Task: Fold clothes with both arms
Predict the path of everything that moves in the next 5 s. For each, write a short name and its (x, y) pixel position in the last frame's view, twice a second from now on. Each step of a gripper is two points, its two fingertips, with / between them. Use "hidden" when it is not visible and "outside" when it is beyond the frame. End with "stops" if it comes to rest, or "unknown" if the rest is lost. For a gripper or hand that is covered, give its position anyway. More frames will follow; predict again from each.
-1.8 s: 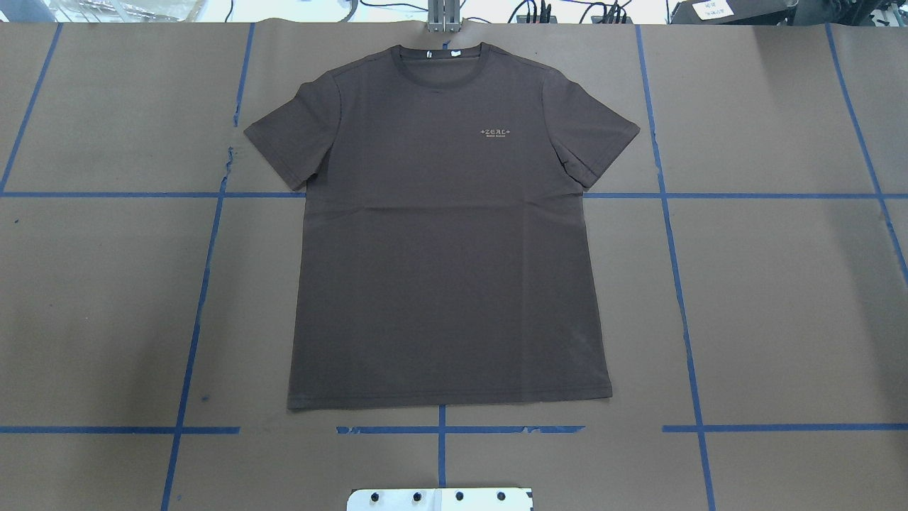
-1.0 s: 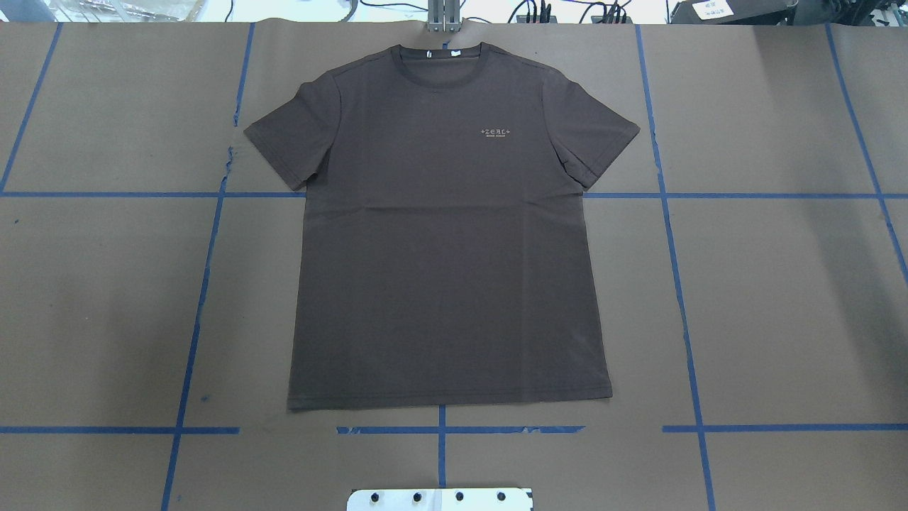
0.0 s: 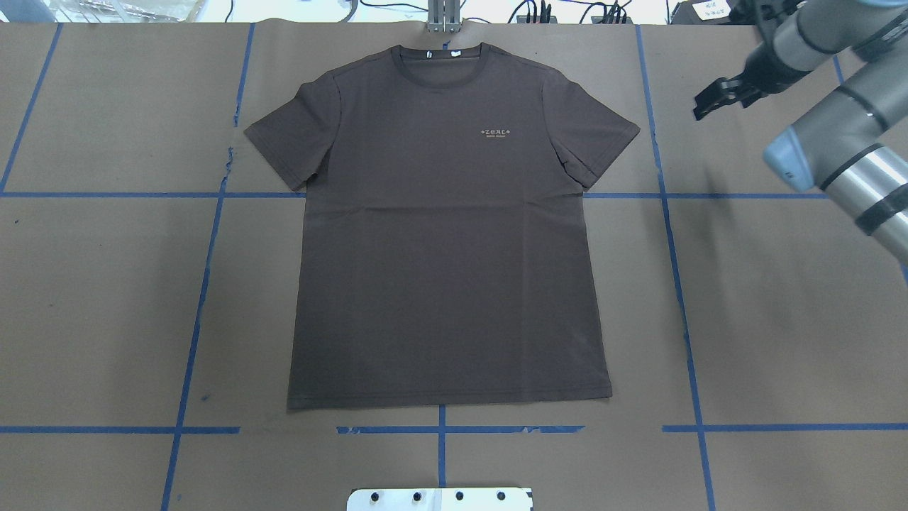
robot's left gripper: outside outside outside outside outside outside outside outside outside (49, 61)/(102, 66) (170, 98)/(219, 94)
robot's right gripper: (700, 115)/(743, 103) (636, 113)/(679, 105) (615, 122)/(657, 113) (614, 131)/(652, 123) (618, 134)/(644, 129) (624, 128)/(624, 127) (584, 101)/(584, 101) (510, 107)/(511, 107) (489, 121)/(506, 117) (482, 116)/(531, 117) (536, 113)/(587, 112)

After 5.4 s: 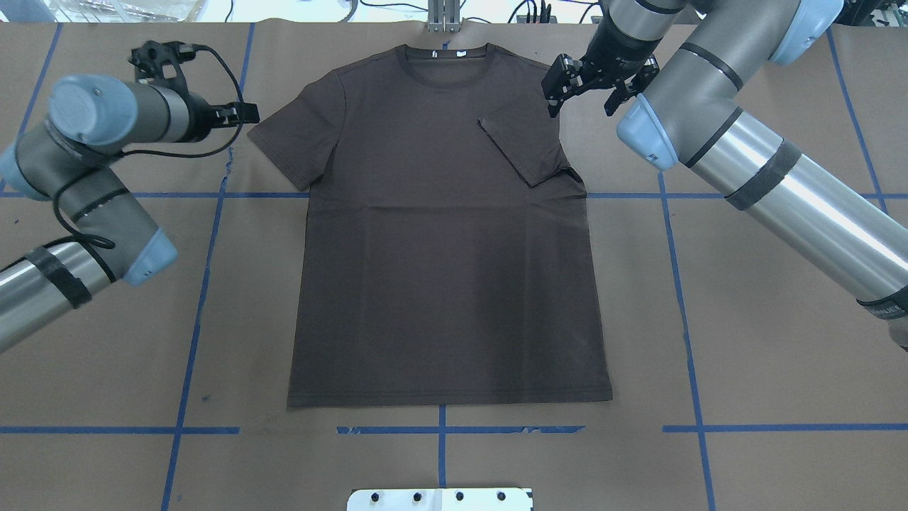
robot's left gripper: (211, 125)/(256, 118) (232, 133)/(277, 128) (230, 133)/(274, 128) (234, 132)/(275, 127) (242, 131)/(274, 127) (258, 128)/(265, 128) (271, 119)/(273, 119) (324, 95)/(325, 95) (375, 107)/(376, 107) (392, 111)/(393, 110) (396, 110)/(398, 109)
robot's right gripper: (553, 115)/(604, 113) (561, 120)/(612, 118) (561, 121)/(612, 119) (561, 121)/(612, 119) (561, 121)/(612, 119) (563, 122)/(614, 120) (564, 123)/(615, 121) (565, 123)/(616, 121) (583, 129)/(634, 126) stops

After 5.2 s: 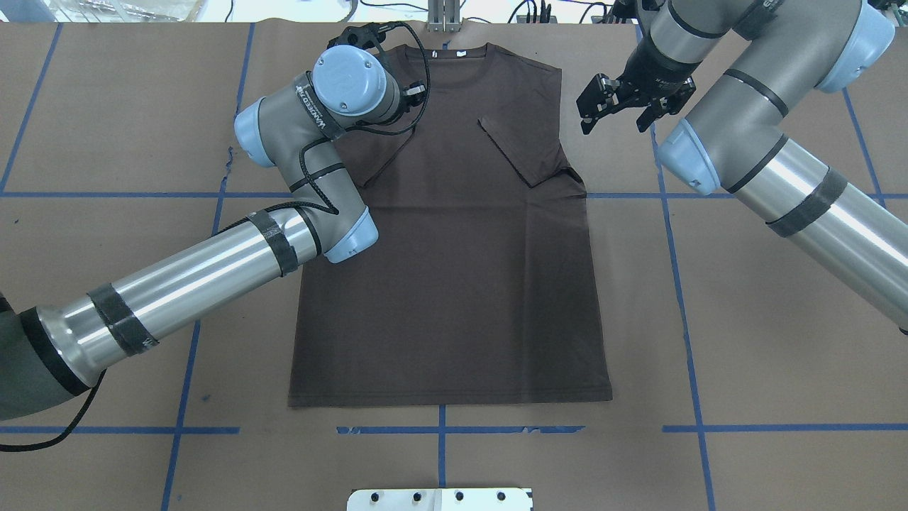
robot's left gripper: (393, 112)/(403, 108) (366, 142)/(413, 131) (295, 179)/(346, 174) (248, 195)/(305, 195) (249, 195)/(307, 196) (251, 195)/(308, 195) (251, 195)/(308, 195) (251, 196)/(308, 196) (250, 198)/(307, 198) (275, 283)/(330, 266) (277, 381)/(330, 357)
robot's right gripper: (586, 131)/(637, 129) (594, 156)/(645, 154) (603, 232)/(657, 235) (577, 321)/(629, 331) (571, 370)/(623, 379) (577, 379)/(628, 387) (587, 386)/(611, 390) (588, 392)/(601, 394) (593, 393)/(594, 393) (587, 391)/(589, 391) (583, 386)/(584, 387)

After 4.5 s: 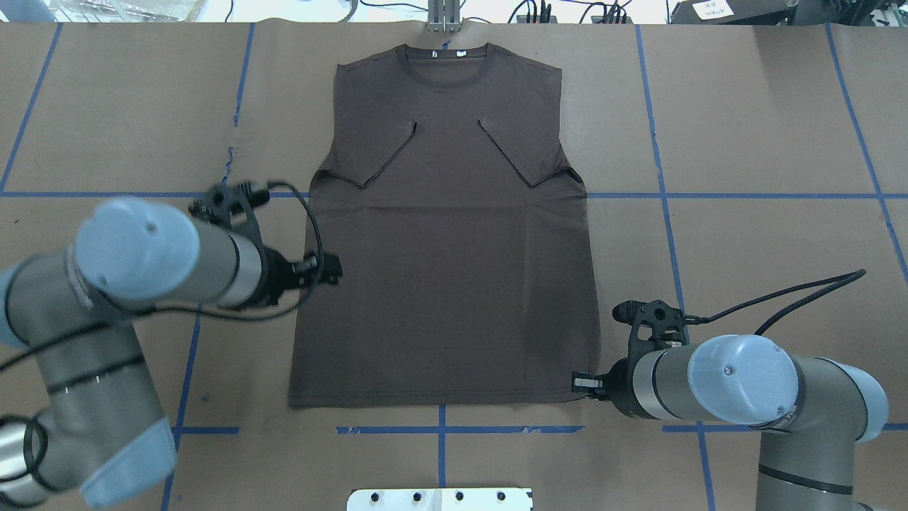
dark brown T-shirt: (447, 236) (447, 236) (447, 236) (447, 236) (447, 237) (447, 239) (447, 241) (449, 285) (448, 308) (445, 284) (442, 246)
robot's left gripper: (277, 293)/(332, 276) (276, 385)/(329, 362) (272, 409)/(325, 386) (273, 410)/(321, 388) (283, 406)/(315, 391) (299, 399)/(302, 398) (299, 399)/(301, 398) (287, 442)/(289, 441) (280, 475)/(283, 474) (280, 388)/(282, 387) (270, 264)/(272, 263)
robot's right gripper: (587, 391)/(589, 391) (582, 386)/(584, 386) (581, 385)/(583, 385) (582, 383)/(584, 383) (583, 382)/(584, 382) (584, 379)/(585, 379) (598, 378)/(599, 378) (626, 421)/(628, 422) (632, 442)/(633, 442) (616, 340)/(618, 340) (603, 228)/(604, 229)

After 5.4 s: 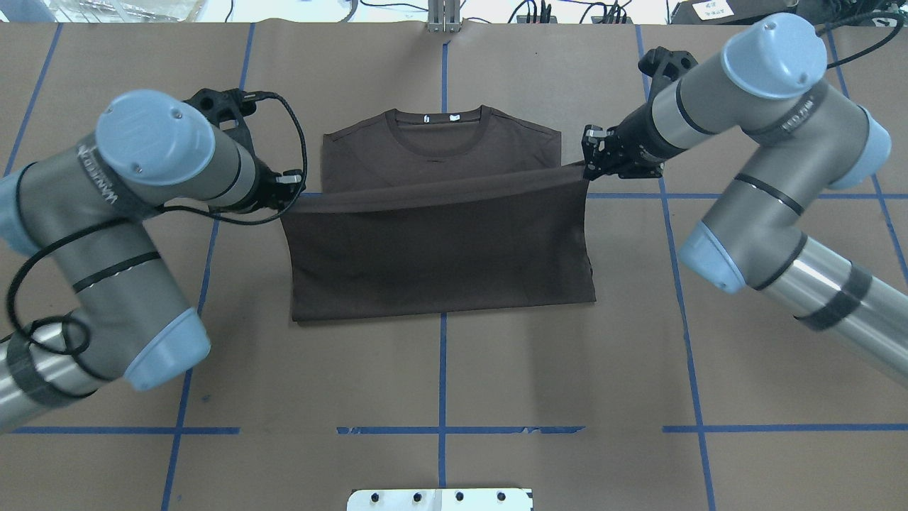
dark brown T-shirt: (440, 219) (441, 210) (441, 202) (441, 202) (441, 202) (441, 203) (441, 203) (441, 203) (441, 203) (441, 203) (464, 230)
robot's left gripper: (278, 202)/(280, 202) (295, 153)/(297, 153) (301, 139)/(303, 138) (309, 133)/(311, 132) (310, 131)/(323, 127) (296, 129)/(341, 114) (293, 126)/(341, 110) stops
robot's right gripper: (588, 174)/(589, 174) (575, 132)/(576, 132) (572, 118)/(574, 119) (568, 114)/(569, 114) (565, 115)/(568, 116) (554, 119)/(595, 131) (548, 180)/(594, 193) (558, 251)/(603, 261) (565, 258)/(592, 264) (576, 256)/(581, 257) (585, 292)/(586, 292)

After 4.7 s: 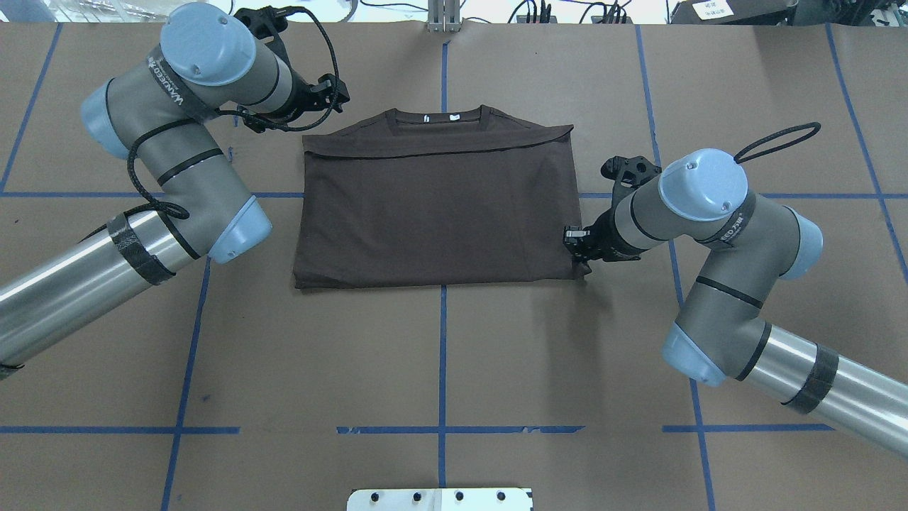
dark brown T-shirt: (441, 203) (477, 245) (537, 349) (546, 370) (546, 370) (546, 370) (546, 370) (546, 370) (538, 365) (508, 341) (473, 296)
robot's left gripper: (289, 125)/(338, 108) (291, 123)/(340, 106) (286, 125)/(335, 108) (292, 147)/(342, 130) (321, 272)/(372, 249) (350, 368)/(395, 339) (355, 372)/(393, 347) (366, 365)/(383, 354) (371, 345)/(371, 344) (347, 274)/(347, 273) (354, 177)/(354, 177)
robot's right gripper: (578, 258)/(578, 258) (598, 345)/(599, 345) outside outside (579, 409)/(634, 429) (561, 337)/(613, 363) (561, 331)/(613, 358) stops

